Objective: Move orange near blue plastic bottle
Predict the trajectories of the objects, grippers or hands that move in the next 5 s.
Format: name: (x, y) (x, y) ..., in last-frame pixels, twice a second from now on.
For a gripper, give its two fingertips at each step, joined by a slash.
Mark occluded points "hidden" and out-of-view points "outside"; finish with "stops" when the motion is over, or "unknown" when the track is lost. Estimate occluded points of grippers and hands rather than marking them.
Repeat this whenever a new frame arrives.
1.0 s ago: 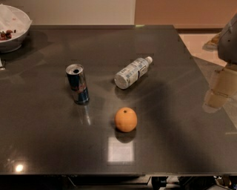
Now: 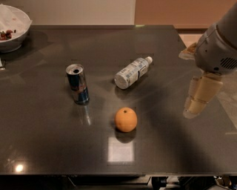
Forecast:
orange: (126, 119) (126, 119) (126, 119) (126, 119) (126, 119) (126, 119) (128, 117) (133, 105) (137, 93) (143, 84) (145, 79)
robot gripper: (180, 56)/(188, 115) (163, 67)/(173, 127) (146, 79)/(159, 138) (131, 89)/(146, 147) (123, 94)/(139, 150) (123, 101)/(132, 141) (125, 105)/(129, 128) (130, 94)/(132, 116) (135, 84)/(135, 104) (142, 77)/(139, 94) (144, 72)/(141, 88)

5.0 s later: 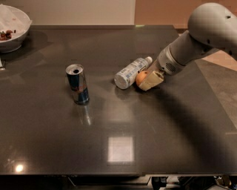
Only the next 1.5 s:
orange: (145, 79) (147, 79) (150, 76) (151, 75)
robot gripper: (144, 72)/(141, 88) (146, 72)/(143, 89) (150, 69)/(147, 85) (157, 60)/(148, 91)

